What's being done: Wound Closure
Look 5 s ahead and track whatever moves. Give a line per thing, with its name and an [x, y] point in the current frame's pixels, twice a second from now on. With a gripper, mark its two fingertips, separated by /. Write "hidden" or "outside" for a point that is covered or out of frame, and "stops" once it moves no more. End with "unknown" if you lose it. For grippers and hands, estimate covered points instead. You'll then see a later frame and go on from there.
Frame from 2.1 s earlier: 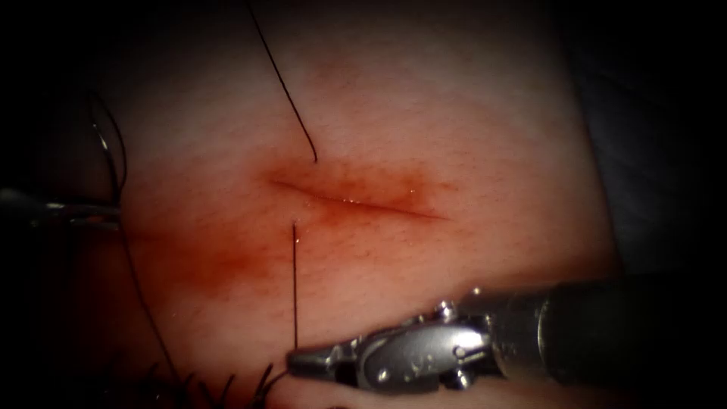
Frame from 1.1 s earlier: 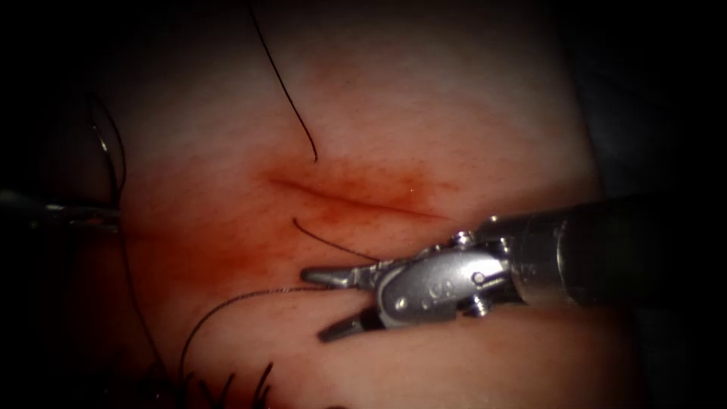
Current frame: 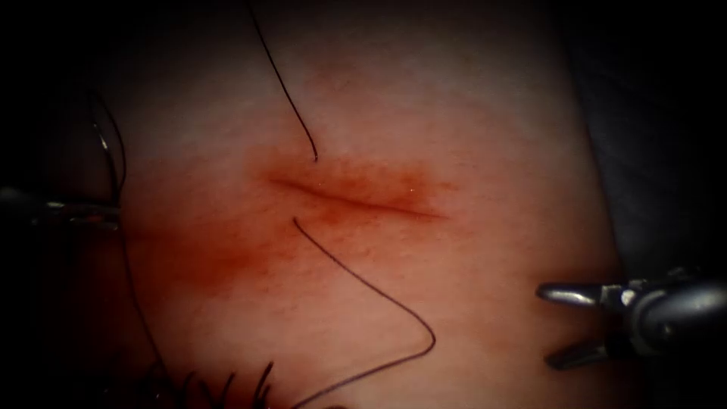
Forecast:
black suture thread: [278, 273] [278, 273] [278, 273] [278, 275] [278, 275] [272, 276] [265, 277] stops
right gripper: [538, 292]/[546, 362] [428, 209]/[435, 271] [346, 204]/[353, 262] [304, 214]/[316, 269] [284, 211]/[295, 268] [280, 299]/[287, 332] [276, 387]/[278, 396] outside [286, 315]/[310, 382] [279, 240]/[295, 298] [274, 305]/[283, 336]

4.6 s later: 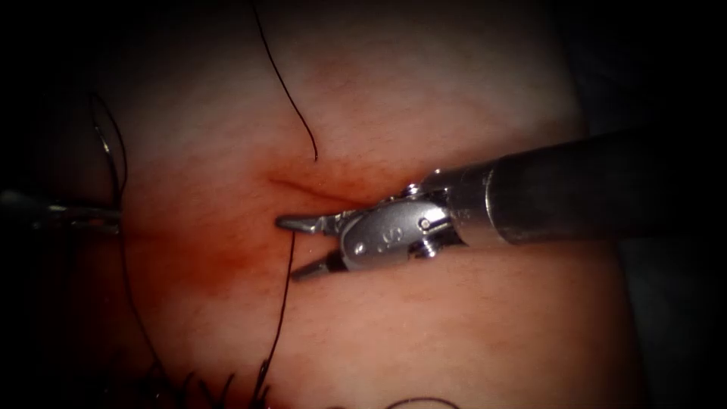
black suture thread: [261, 277] [260, 278] [260, 277] [266, 264] [270, 262] [274, 268] [276, 270] [274, 269] [267, 270] [259, 281] [252, 291]
right gripper: [277, 222]/[291, 277] [273, 326]/[281, 350] [273, 389]/[278, 397] [289, 291]/[304, 339] [355, 250]/[370, 316] [453, 246]/[461, 317] [390, 197]/[395, 262] [344, 186]/[346, 229] [328, 236]/[328, 247] [310, 295]/[310, 307] outside

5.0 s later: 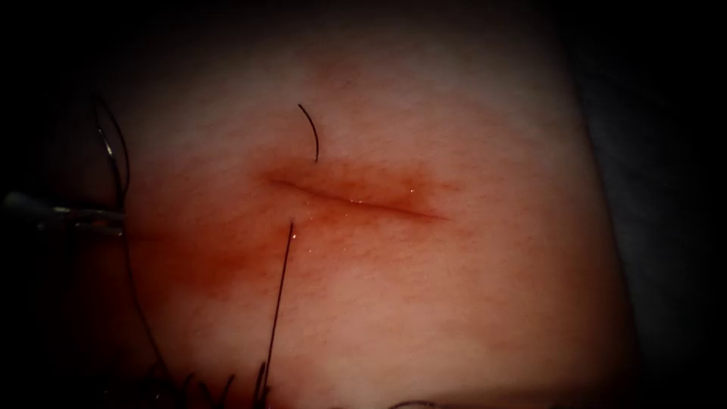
black suture thread: [252, 291] [275, 289] [295, 293] [295, 293] [295, 293] [295, 293] [295, 293] [294, 292] [286, 287] [270, 278] [253, 268]
curved suture needle: [115, 167] [115, 167] [115, 167] [115, 167] [115, 167] [115, 167] [115, 167] [115, 167] [117, 164] [123, 155] [131, 142]
left gripper: [123, 217]/[123, 231] [123, 217]/[123, 231] [124, 217]/[124, 231] [125, 217]/[125, 231] [126, 217]/[126, 231] [126, 217]/[126, 231] [126, 217]/[126, 231] [125, 218]/[125, 231] [127, 213]/[127, 226] [135, 199]/[134, 212] [144, 180]/[144, 191]
right gripper: outside [390, 298]/[402, 374] [530, 187]/[530, 260] [499, 92]/[482, 143] [373, 74]/[347, 100] [301, 116]/[280, 126] [303, 118]/[287, 126] [284, 110]/[277, 117] [280, 100]/[278, 106] [299, 88]/[296, 94] [325, 71]/[320, 85]

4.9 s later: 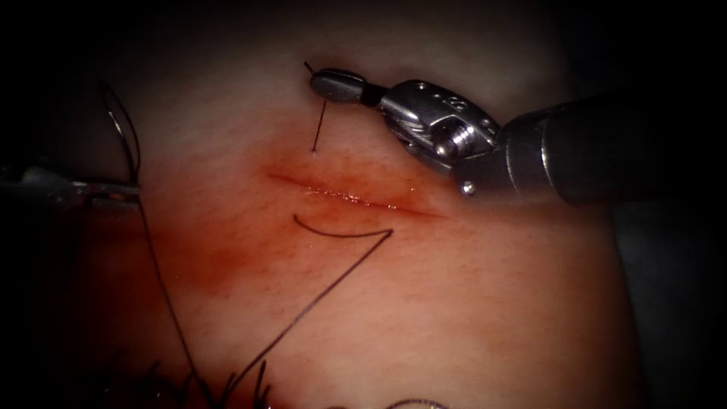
black suture thread: [257, 270] [236, 259] [228, 259] [227, 259] [227, 259] [227, 259] [230, 257] [216, 244] [201, 226] [203, 224] [212, 220]
curved suture needle: [128, 149] [142, 114] [142, 154] [141, 166] stops
left gripper: [141, 189]/[140, 200] [159, 144]/[159, 155] [92, 125]/[117, 172] [68, 159]/[86, 224] [138, 230]/[129, 326] [179, 287]/[147, 397] [227, 303]/[206, 376] [177, 257]/[175, 270] [119, 174]/[119, 185] [118, 158]/[118, 168] [158, 136]/[158, 146]
right gripper: [314, 77]/[311, 84] [372, 47]/[357, 87] [432, 50]/[413, 103] [444, 69]/[426, 127] [440, 85]/[424, 143] [431, 97]/[415, 154] [424, 102]/[408, 161] [421, 95]/[406, 157] [375, 79]/[365, 124] [283, 97]/[280, 108] [243, 139]/[241, 150]

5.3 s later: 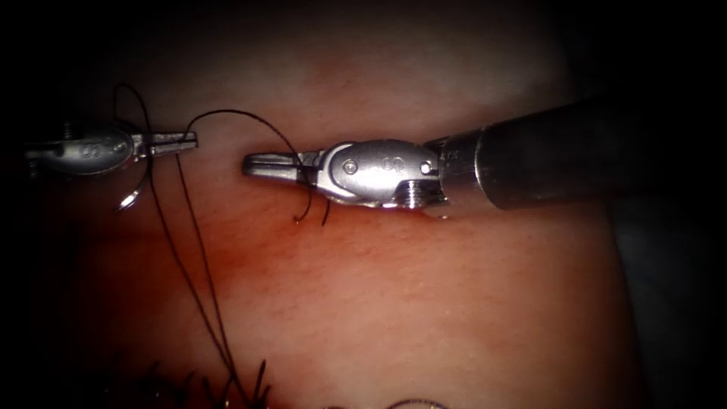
black suture thread: [220, 223] [227, 234] [225, 239] [223, 239] [221, 232] [223, 233] [227, 239] [229, 244] stops
left gripper: [197, 136]/[197, 145] [247, 169]/[247, 180] [262, 224]/[262, 234] [235, 214]/[235, 224] [227, 145]/[227, 156] [240, 146]/[240, 157] [265, 182]/[265, 192] [289, 197]/[289, 207] [313, 213]/[313, 223] [323, 213]/[323, 224] [325, 206]/[325, 218]
right gripper: [245, 159]/[243, 170] [210, 155]/[208, 166] [237, 94]/[207, 157] [239, 124]/[219, 183] [237, 166]/[231, 225] [233, 175]/[229, 230] [227, 168]/[219, 218] [268, 164]/[246, 211] [310, 160]/[273, 205] [323, 144]/[282, 187] [328, 129]/[288, 169]

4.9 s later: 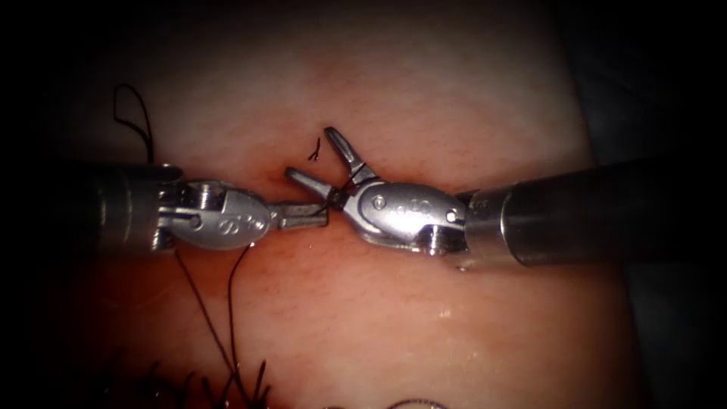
black suture thread: [232, 248] [233, 243] [234, 238] [237, 228] [242, 214] [246, 202] [249, 195] [250, 192] [248, 190] stops
left gripper: [327, 210]/[327, 222] [316, 191]/[316, 202] [305, 171]/[305, 183] [307, 127]/[307, 137] [317, 66]/[317, 75] [320, 22]/[320, 31] outside outside outside outside outside
right gripper: [328, 128]/[286, 172] [325, 133]/[297, 161] [323, 137]/[307, 151] [312, 150]/[302, 158] [297, 170]/[287, 176] [297, 201]/[287, 207] [299, 222]/[289, 227] [294, 240]/[283, 245] [287, 257]/[276, 263] [283, 268]/[273, 275] [279, 274]/[270, 282]

